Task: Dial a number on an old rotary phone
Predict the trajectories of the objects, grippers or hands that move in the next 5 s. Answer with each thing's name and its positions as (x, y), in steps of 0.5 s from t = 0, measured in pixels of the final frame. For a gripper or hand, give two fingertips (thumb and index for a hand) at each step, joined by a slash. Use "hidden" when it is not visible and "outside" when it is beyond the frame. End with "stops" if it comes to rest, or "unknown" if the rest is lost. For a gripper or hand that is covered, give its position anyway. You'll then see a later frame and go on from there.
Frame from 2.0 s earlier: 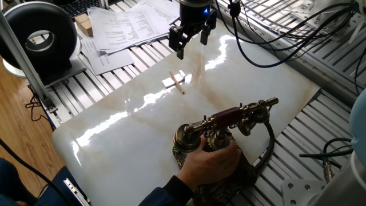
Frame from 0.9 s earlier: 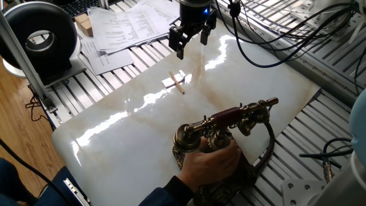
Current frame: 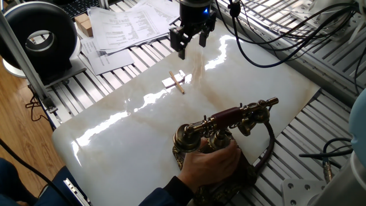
gripper: (192, 55)/(192, 54) (204, 54)/(204, 54) (203, 54)/(203, 54) (196, 56)/(197, 55) (192, 58)/(192, 57) (191, 57)/(191, 57) (189, 60)/(189, 59) (179, 55)/(179, 55) (176, 54)/(176, 54) (174, 51)/(180, 49) (168, 50)/(177, 47)

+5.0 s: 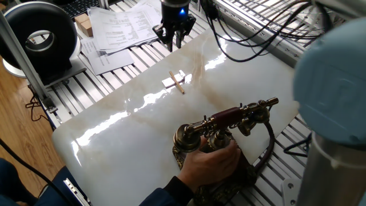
gripper: (168, 50)/(176, 47) (165, 56)/(173, 53) (164, 63)/(172, 60) (167, 69)/(174, 66) (167, 73)/(174, 70) (166, 75)/(174, 72) (166, 75)/(173, 72) (166, 76)/(173, 73) (166, 76)/(174, 73) (169, 76)/(172, 74) (170, 74)/(170, 74)

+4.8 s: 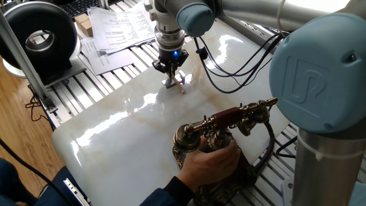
wooden stick: (178, 82) (177, 78) (179, 60) (179, 57) (178, 61) (178, 70) (180, 76) (182, 79) (182, 83) (185, 90) (189, 95)
gripper: (170, 75)/(171, 75) (170, 69)/(170, 69) (171, 54)/(171, 54) (172, 46)/(173, 46) (168, 50)/(168, 50) (171, 56)/(171, 56) (174, 67)/(174, 66) (173, 68)/(173, 68) (173, 70)/(173, 70) (176, 77)/(177, 77) (181, 82)/(181, 82)

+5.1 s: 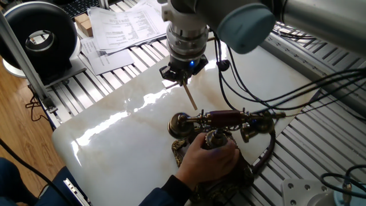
wooden stick: (189, 96) (192, 99) (193, 102) (195, 104) (195, 105) (199, 111) (201, 114) (202, 115) (201, 114) (198, 113) (197, 113)
gripper: (182, 83)/(182, 83) (184, 88)/(184, 88) (186, 91)/(186, 91) (188, 94)/(188, 93) (187, 96)/(187, 96) (190, 100)/(191, 100) (192, 102)/(192, 102) (193, 102)/(193, 102) (192, 101)/(192, 101) (189, 100)/(189, 100) (188, 101)/(188, 101)

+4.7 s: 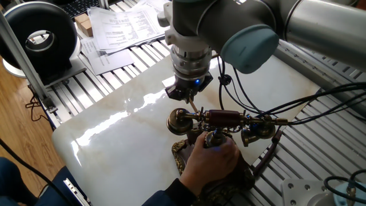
wooden stick: (197, 113) (197, 113) (198, 113) (198, 114) (197, 115) (198, 115) (194, 118) (192, 118) (189, 117) stops
gripper: (188, 100)/(188, 100) (189, 101)/(189, 101) (190, 102)/(191, 101) (189, 102)/(190, 101) (189, 103)/(190, 103) (192, 106)/(192, 106) (189, 110)/(190, 110) (186, 112)/(186, 112) (183, 111)/(184, 111) (182, 110)/(183, 110) (181, 109)/(181, 109)

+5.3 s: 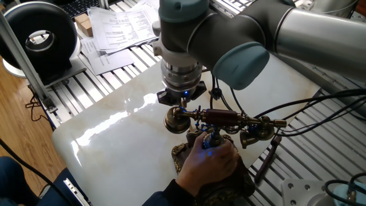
wooden stick: (188, 117) (187, 117) (187, 117) (188, 118) (188, 118) (191, 118) (201, 115) (203, 113) (200, 107) (197, 101) (196, 102)
human hand: (205, 133)/(226, 140) (205, 133)/(226, 140) (205, 133)/(226, 140) (205, 134)/(227, 141) (205, 134)/(227, 142) (206, 135)/(227, 142) (207, 137)/(230, 143) (207, 138)/(231, 144) (207, 138)/(231, 144) (207, 138)/(231, 144) (206, 138)/(234, 144)
gripper: (180, 109)/(181, 109) (179, 110)/(179, 110) (178, 109)/(179, 109) (179, 109)/(180, 109) (182, 109)/(183, 109) (185, 108)/(185, 108) (192, 106)/(193, 106) (197, 104)/(197, 104) (196, 101)/(196, 101) (187, 91)/(188, 91) (186, 93)/(186, 93)

